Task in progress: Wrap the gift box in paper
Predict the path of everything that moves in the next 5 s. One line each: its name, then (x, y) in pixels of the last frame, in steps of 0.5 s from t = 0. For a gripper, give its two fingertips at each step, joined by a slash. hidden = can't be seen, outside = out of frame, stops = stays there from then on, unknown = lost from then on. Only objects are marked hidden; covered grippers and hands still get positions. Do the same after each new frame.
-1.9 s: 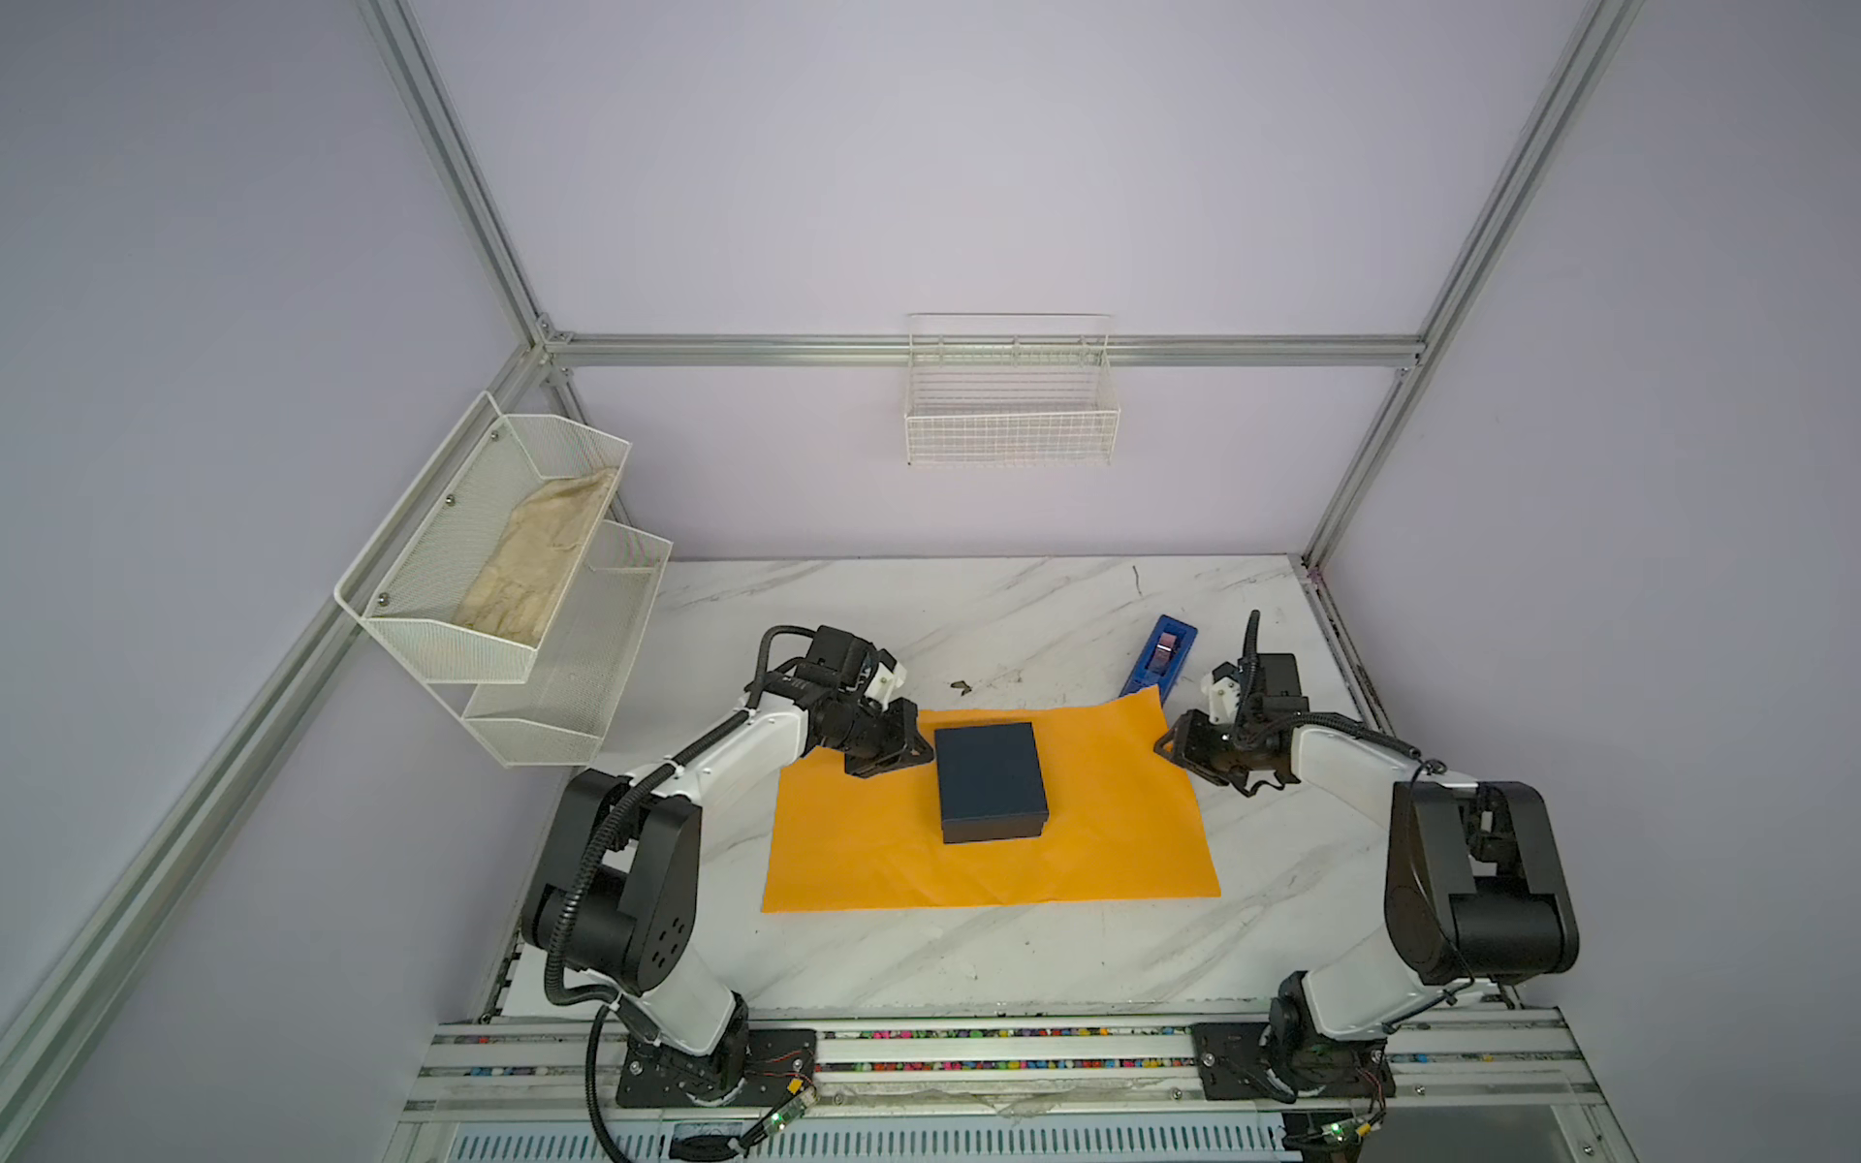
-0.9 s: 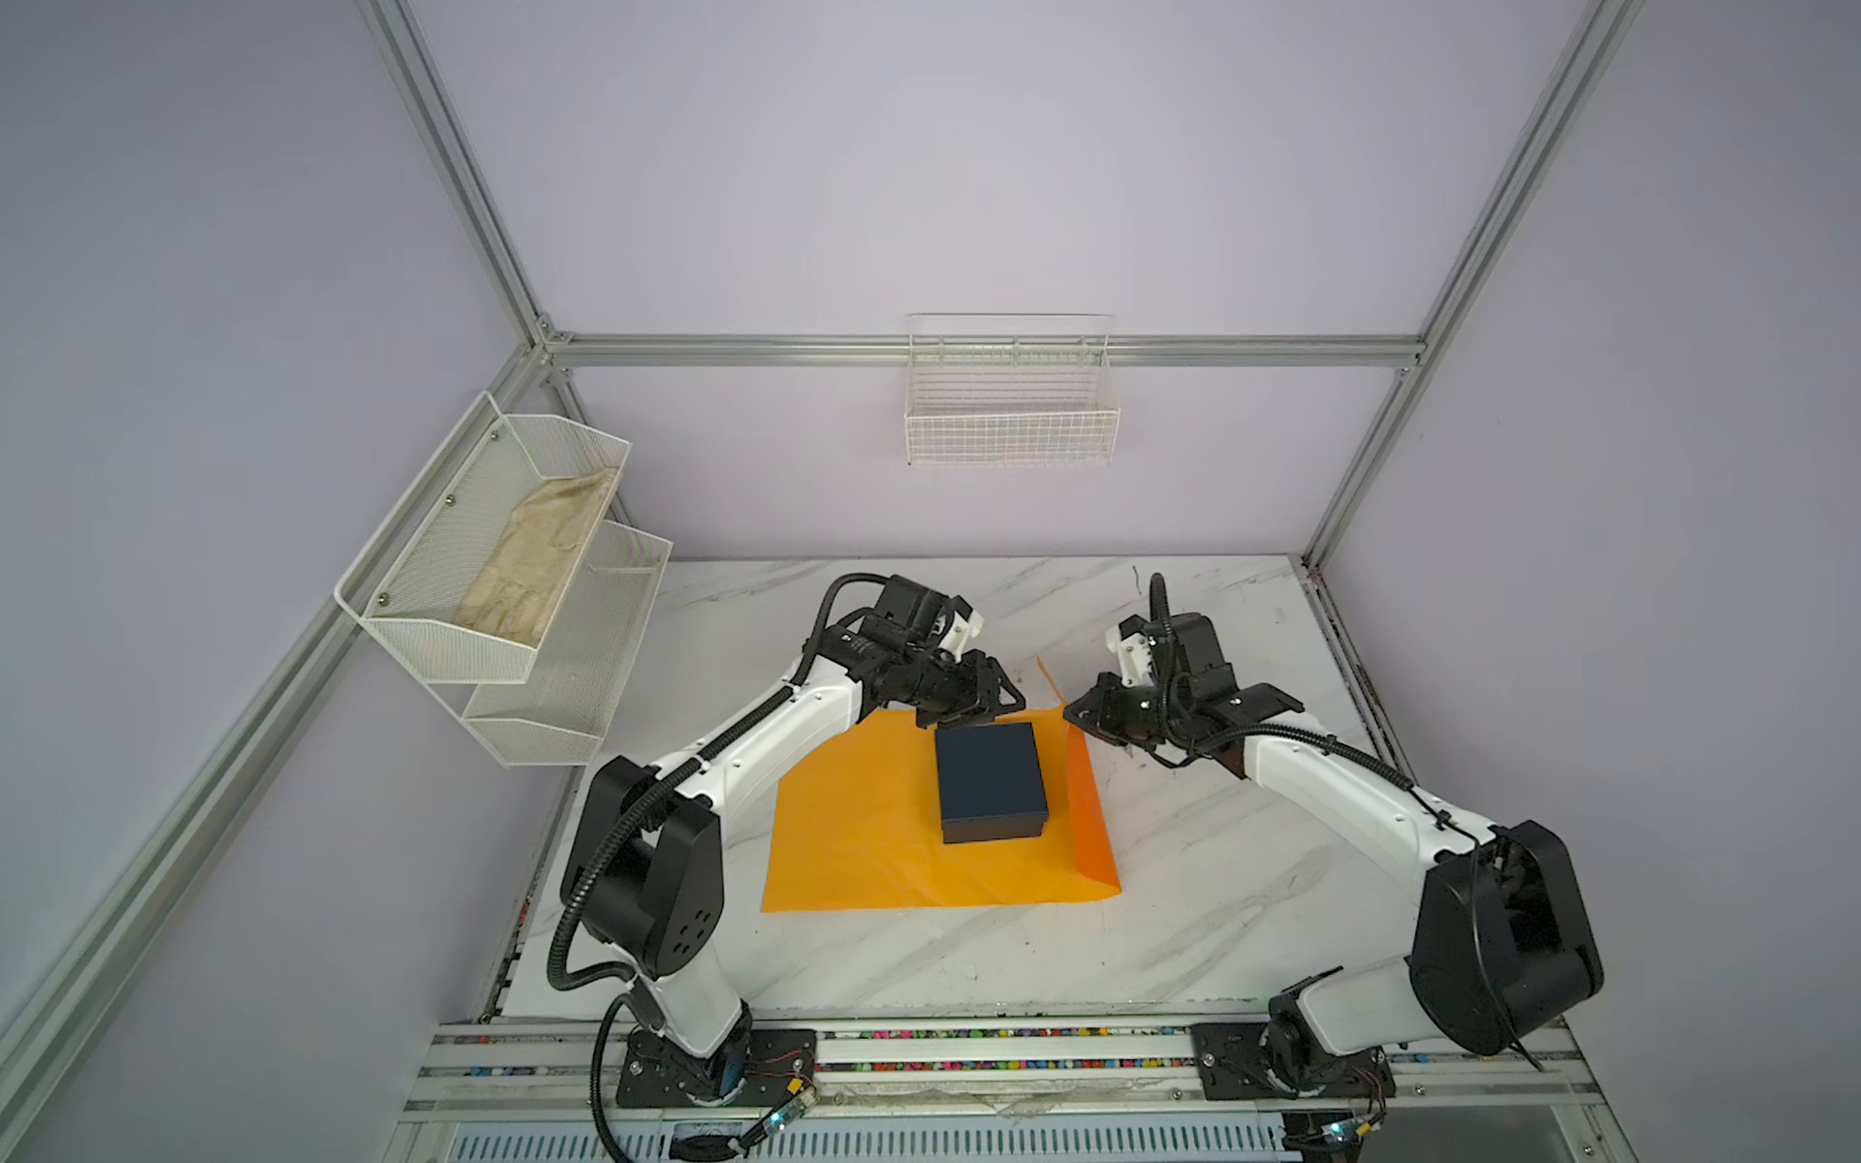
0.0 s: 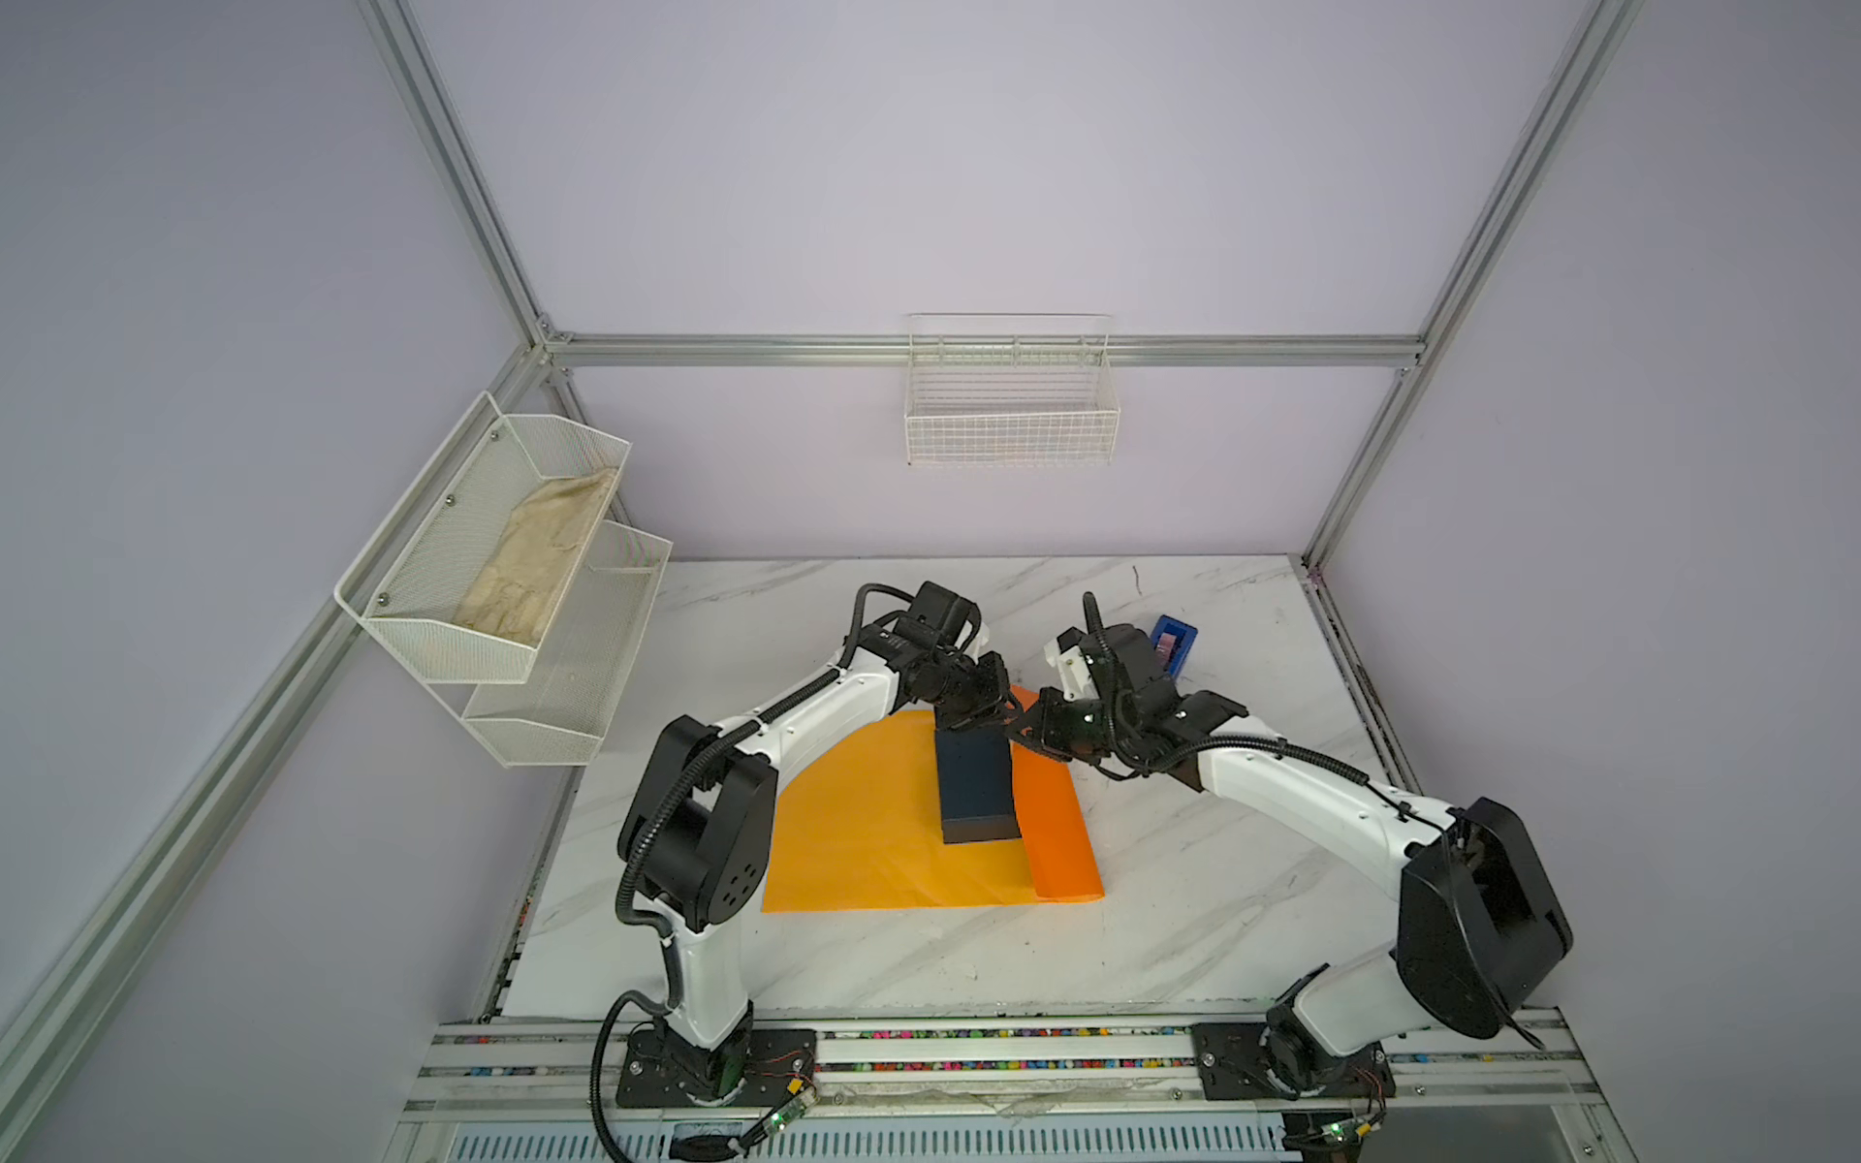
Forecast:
orange wrapping paper: (942, 814) (932, 812) (928, 813) (924, 813) (919, 812) (916, 811) (916, 811) (914, 808) (911, 795) (911, 783) (907, 777)
robot's left gripper: (1016, 713)/(1024, 709) (995, 696)/(996, 695) (965, 709)/(966, 708) (937, 722)/(938, 721) (915, 729)/(924, 727) (892, 771)/(923, 754) (926, 783)/(936, 774) (927, 786)/(928, 785) (921, 774)/(922, 774) (921, 761)/(922, 760) (928, 720)/(930, 720)
robot's right gripper: (1007, 732)/(1007, 732) (1003, 712)/(1025, 720) (1002, 733)/(1017, 738) (993, 746)/(1006, 750) (977, 763)/(988, 766) (974, 764)/(984, 766) (974, 764)/(984, 767) (972, 759)/(987, 763) (1020, 719)/(1036, 725) (1010, 772)/(1024, 777) (1019, 768)/(1037, 774)

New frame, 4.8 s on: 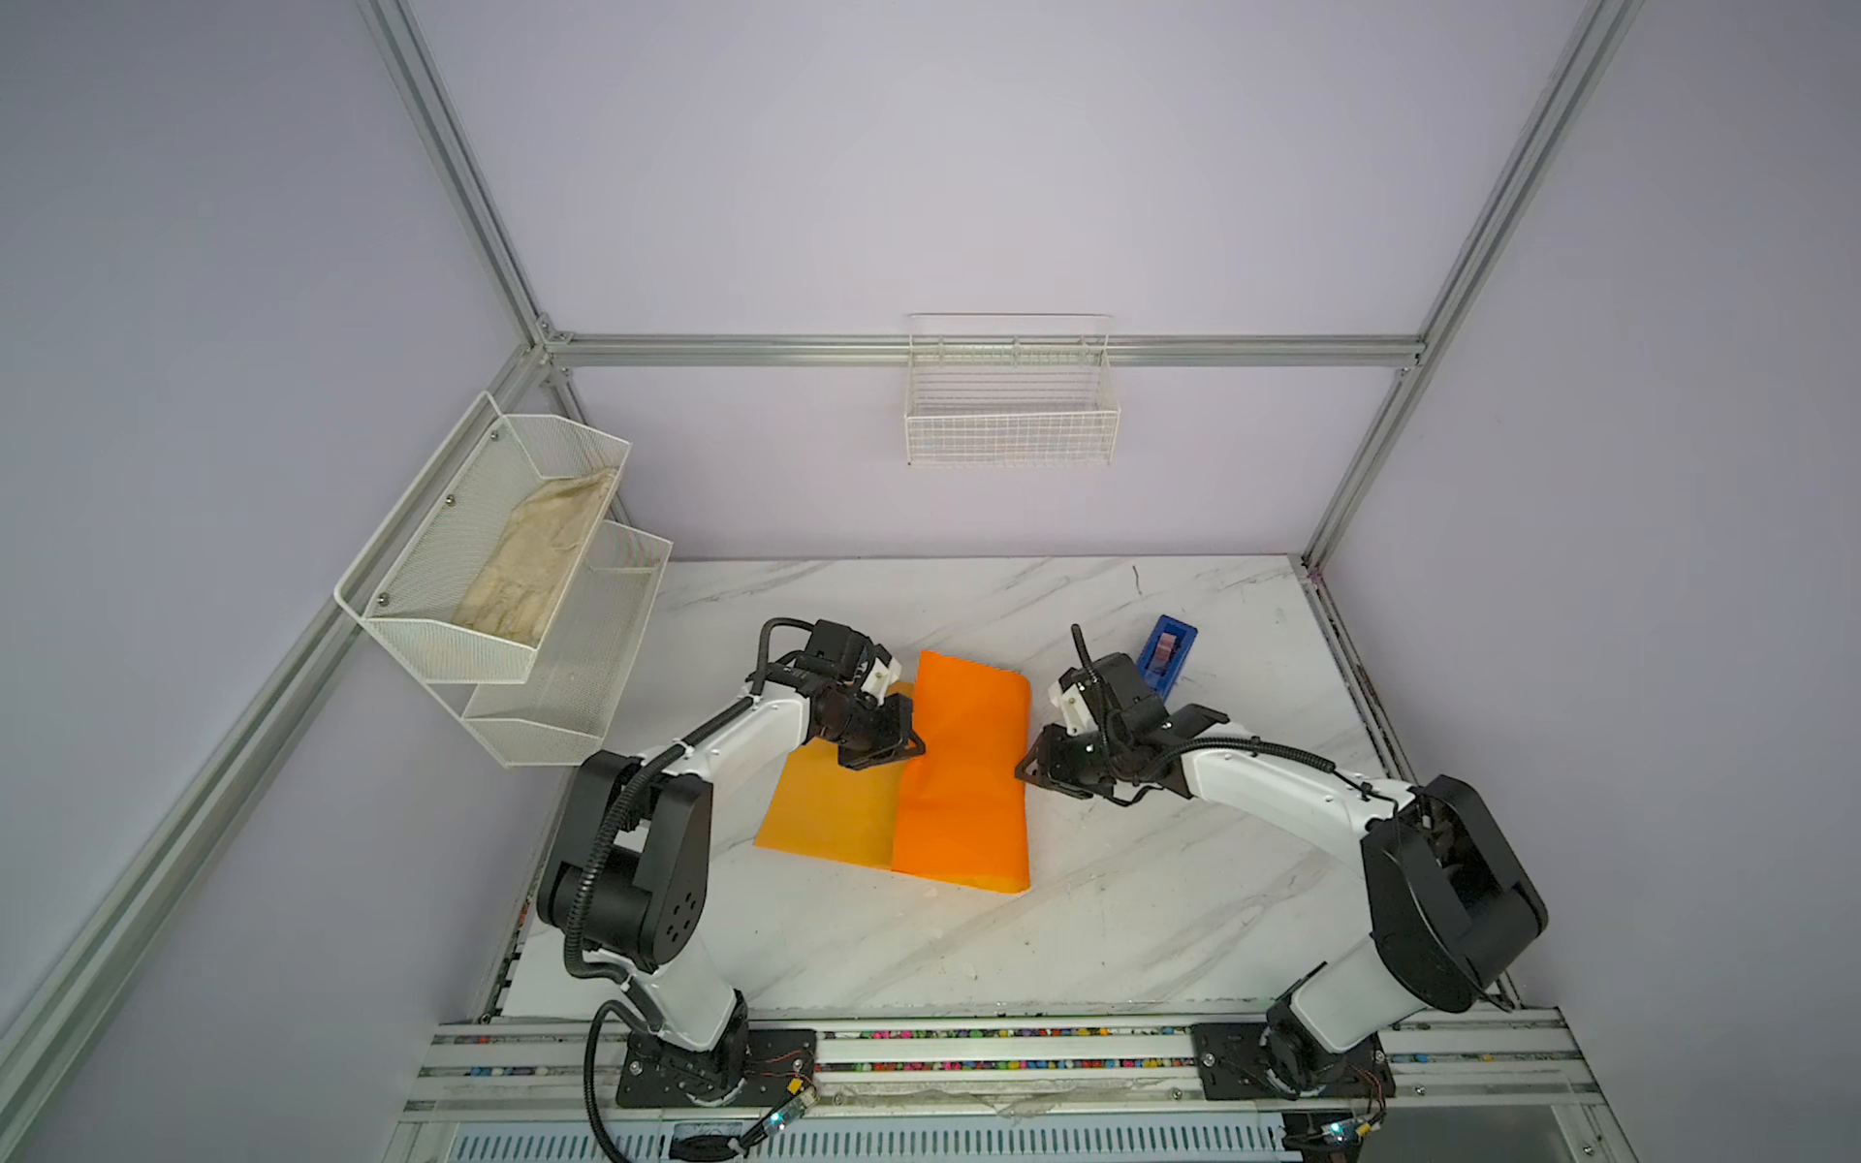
orange wrapping paper: (907, 779) (907, 774) (910, 772) (938, 796) (948, 808) stops
robot's left gripper: (923, 749)/(924, 748) (925, 720)/(927, 720) (935, 724)/(935, 724) (959, 751)/(961, 751) (951, 765)/(953, 764) (952, 776)/(955, 775) (911, 776)/(936, 764) (820, 812)/(855, 788) stops
robot's right gripper: (1017, 772)/(1033, 777) (1017, 760)/(1043, 768) (1024, 752)/(1052, 762) (1026, 733)/(1053, 744) (1000, 745)/(1021, 755) stops

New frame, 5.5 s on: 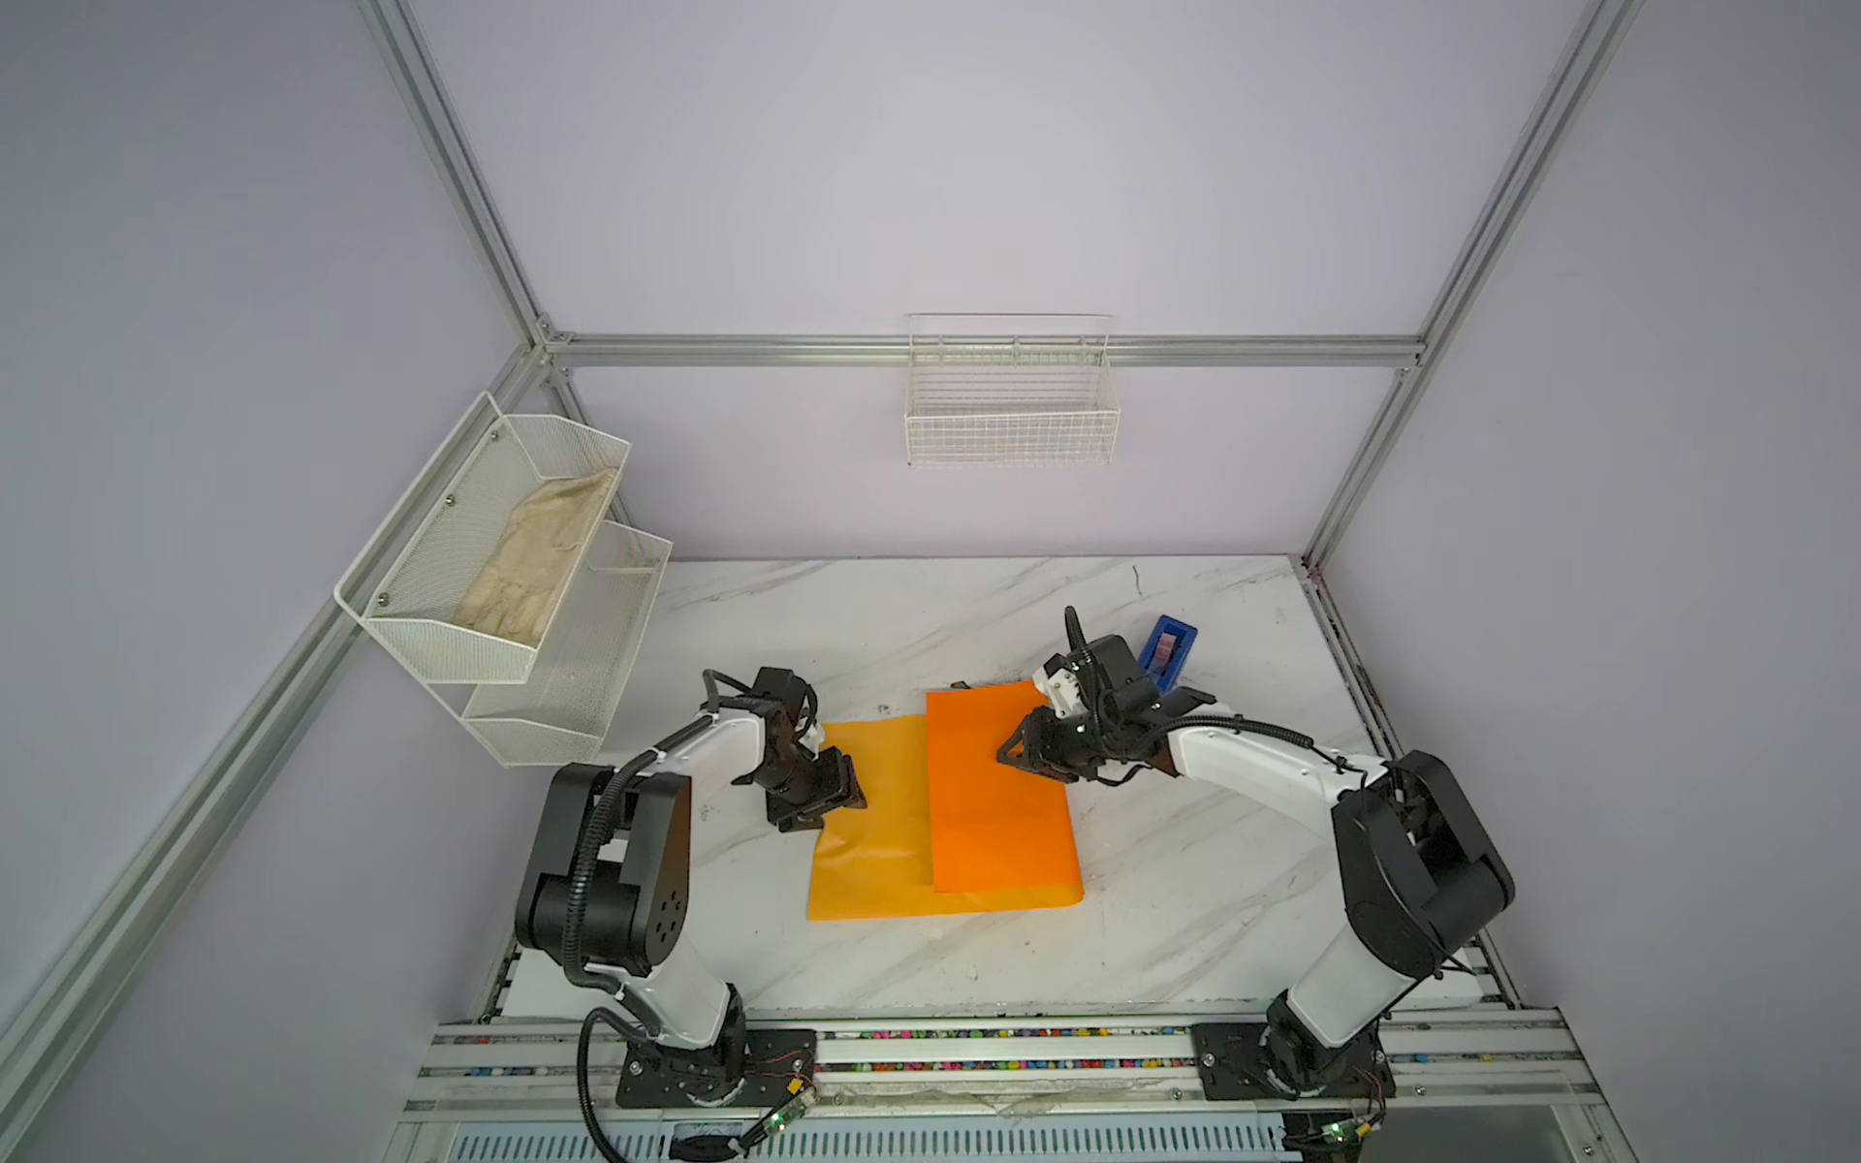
orange wrapping paper: (948, 808) (948, 808) (948, 808) (948, 808) (950, 804) (955, 801) (964, 800) (985, 800) (999, 800) stops
robot's left gripper: (825, 824)/(866, 806) (848, 788)/(884, 770) (805, 812)/(846, 794) (828, 825)/(868, 811) (851, 796)/(883, 776) (854, 776)/(860, 771) (872, 772)/(873, 771) (929, 758)/(930, 757) (969, 765)/(969, 764) (985, 767)/(986, 766) (987, 770)/(988, 769)

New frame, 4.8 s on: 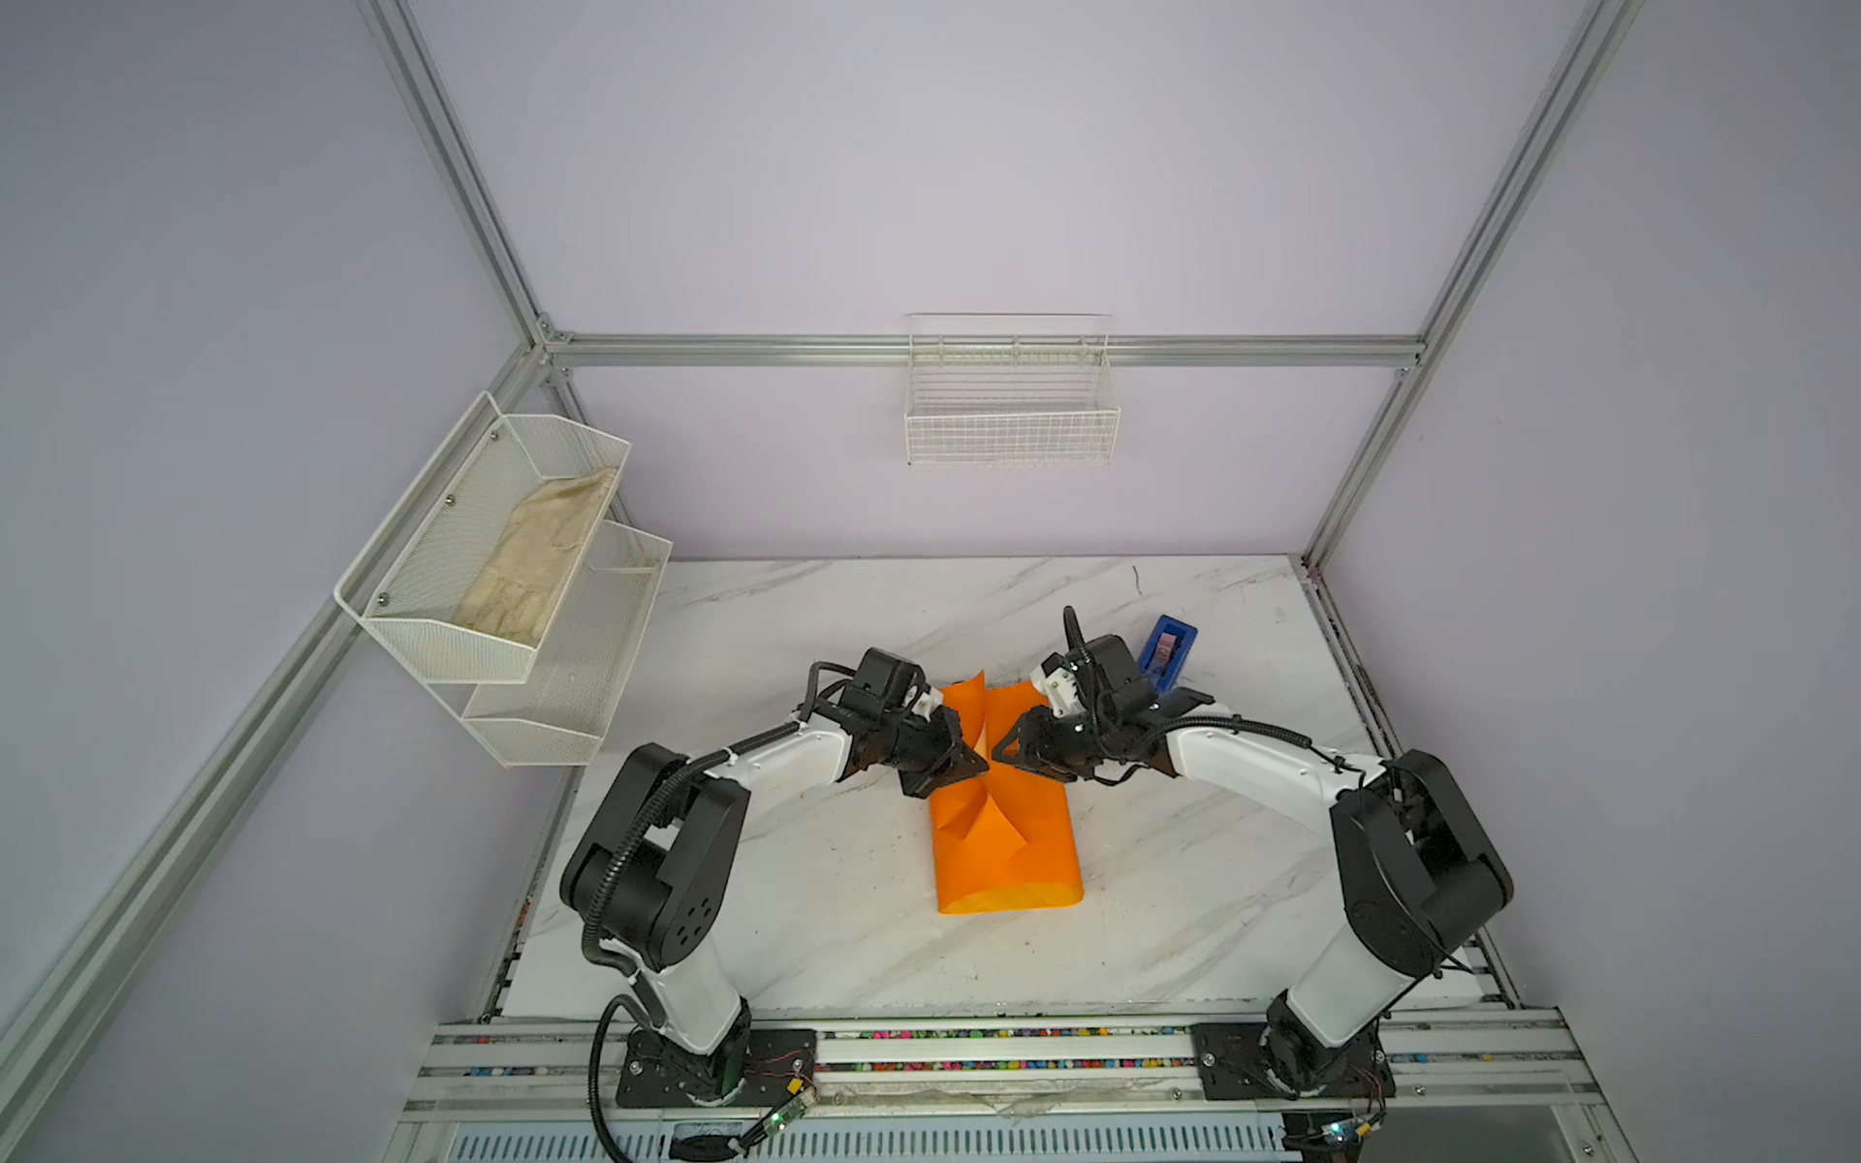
orange wrapping paper: (1003, 800) (1003, 800) (989, 808) (977, 811) (983, 817) (985, 816) (983, 811) (985, 816) (992, 823) (994, 825) (1006, 837)
robot's left gripper: (987, 770)/(988, 769) (986, 770)/(987, 769) (979, 775)/(980, 774) (997, 777)/(999, 776) (1004, 794)/(1005, 793) (1005, 795)/(1006, 795) (1013, 786)/(1014, 785) (1019, 790)/(1020, 790) (1016, 797)/(1018, 797) (1019, 793)/(1020, 793) (1031, 805)/(1032, 804)
robot's right gripper: (995, 754)/(1015, 762) (1048, 765)/(1078, 780) (1020, 795)/(1042, 807) (1006, 797)/(1026, 811) (1011, 790)/(1036, 806) (1056, 796)/(1071, 807) (1030, 823)/(1044, 832) (1034, 817)/(1055, 829) (1048, 810)/(1073, 822) stops

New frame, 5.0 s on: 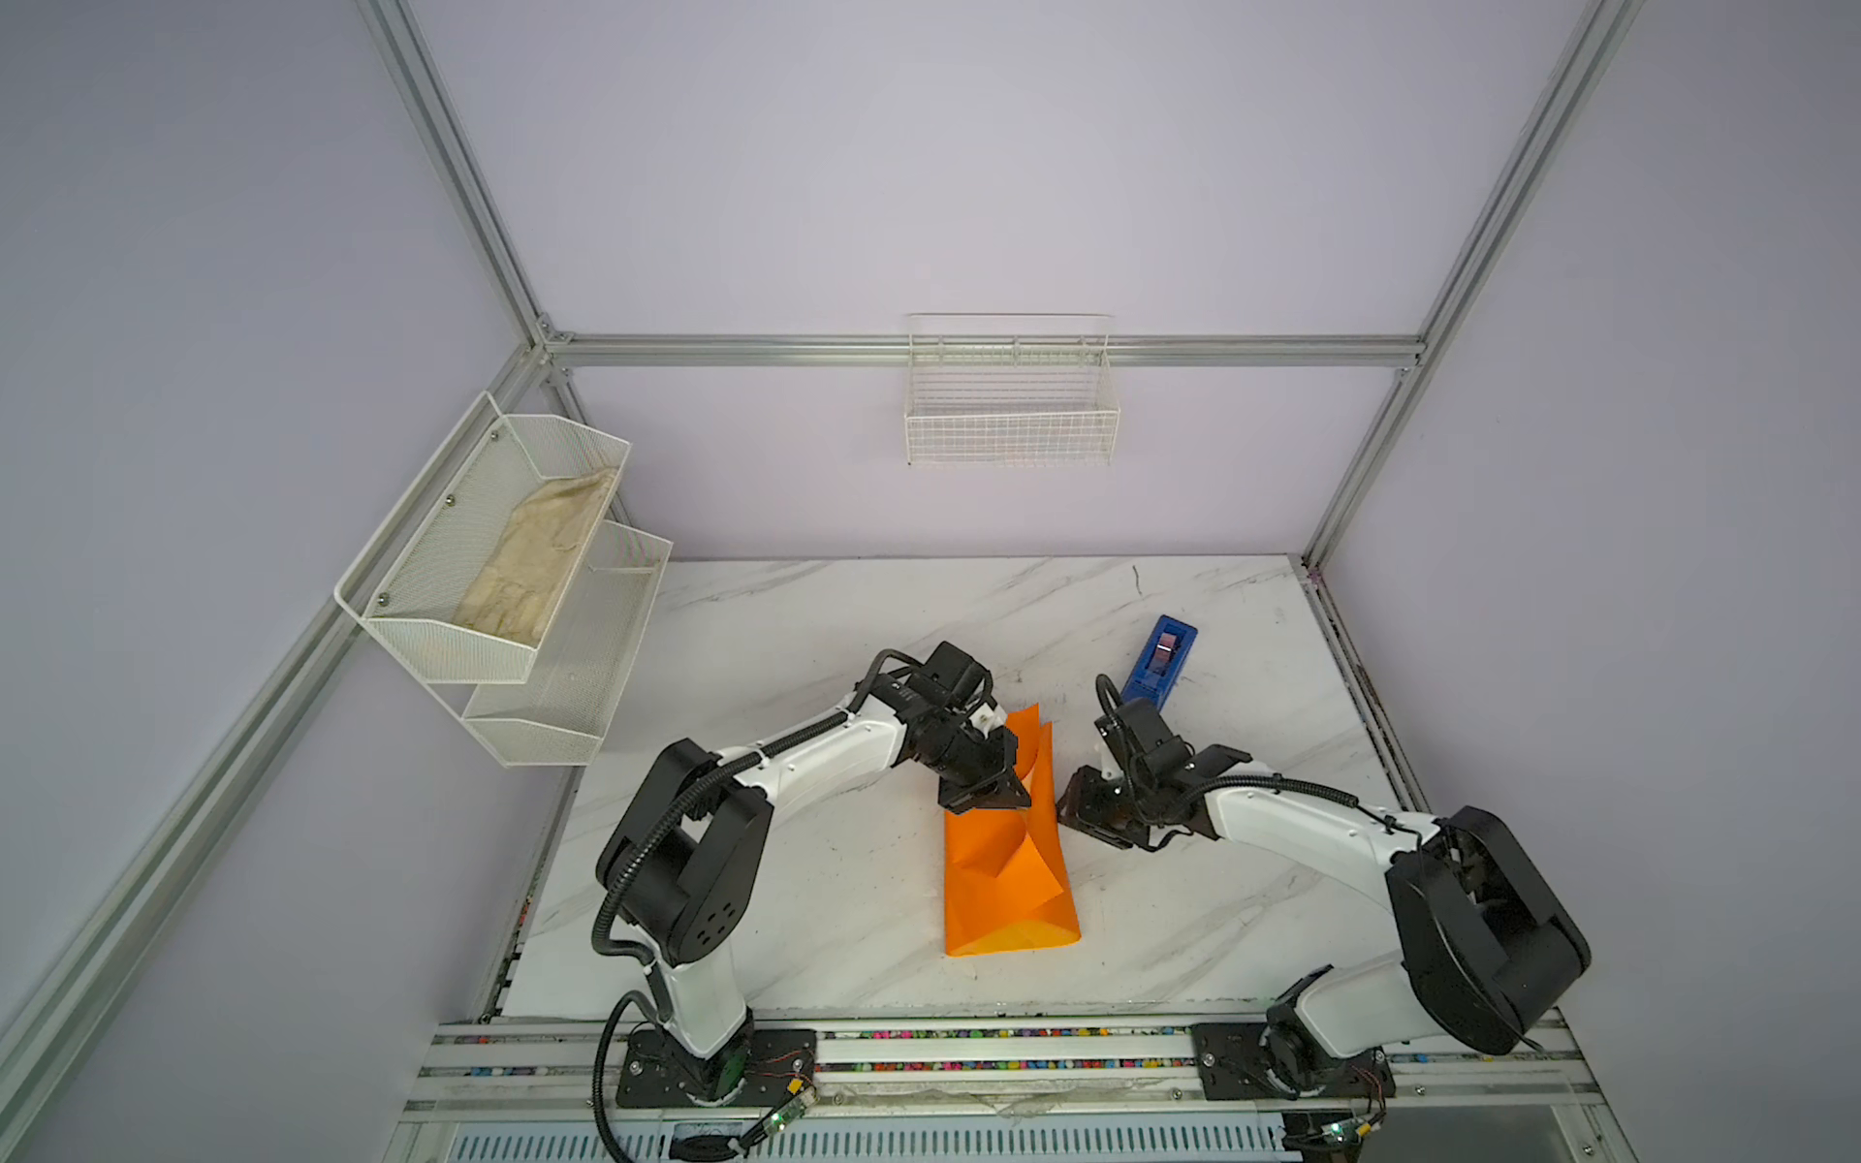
robot's left gripper: (1030, 804)/(1032, 804) (1033, 810)/(1051, 799) (1034, 810)/(1045, 804) (1032, 811)/(1038, 808) (1008, 818)/(1012, 816) (1008, 818)/(1011, 817) (1002, 823)/(1004, 822) (987, 831)/(988, 830) stops
robot's right gripper: (1052, 815)/(1078, 826) (1053, 816)/(1078, 827) (1051, 774)/(1067, 782) (1032, 788)/(1032, 789) (1033, 788)/(1033, 788) (1092, 795)/(1093, 796) (1048, 852)/(1048, 853) (1035, 854)/(1036, 854) (1017, 812)/(1018, 812) (1017, 808)/(1018, 808) (1053, 762)/(1066, 768)

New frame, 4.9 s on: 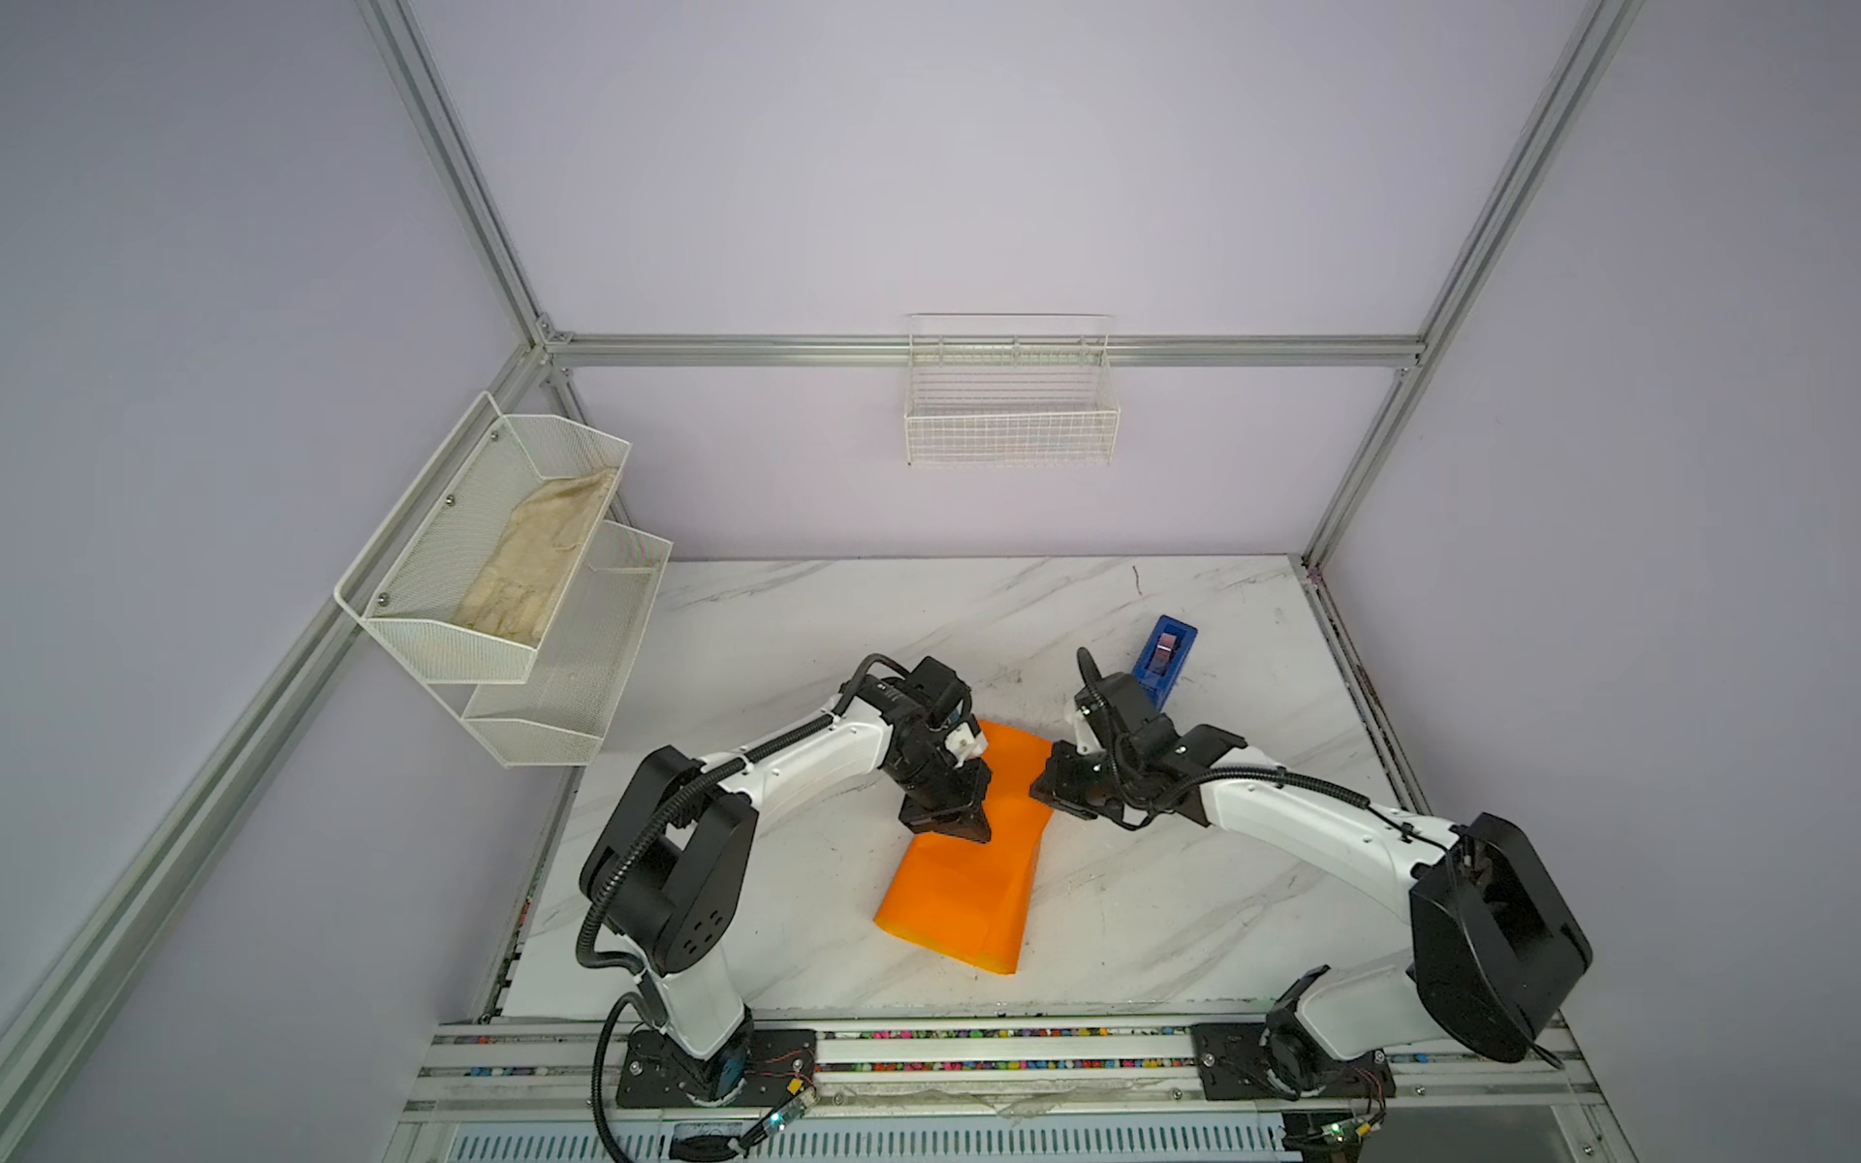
piece of clear tape: hidden hidden hidden hidden hidden (1125, 712) (1129, 729) (1133, 754) (1113, 748) (1015, 763) (995, 826)
robot's right gripper: (1033, 789)/(1041, 792) (1157, 666)/(1175, 684) (1165, 662)/(1173, 681) (1149, 668)/(1150, 674) (1145, 654)/(1145, 654) (1114, 714)/(1114, 714) (1126, 749)/(1127, 749) (1135, 772)/(1136, 772) (1128, 733)/(1129, 733) (1009, 763)/(1009, 763) (1000, 831)/(1001, 831)

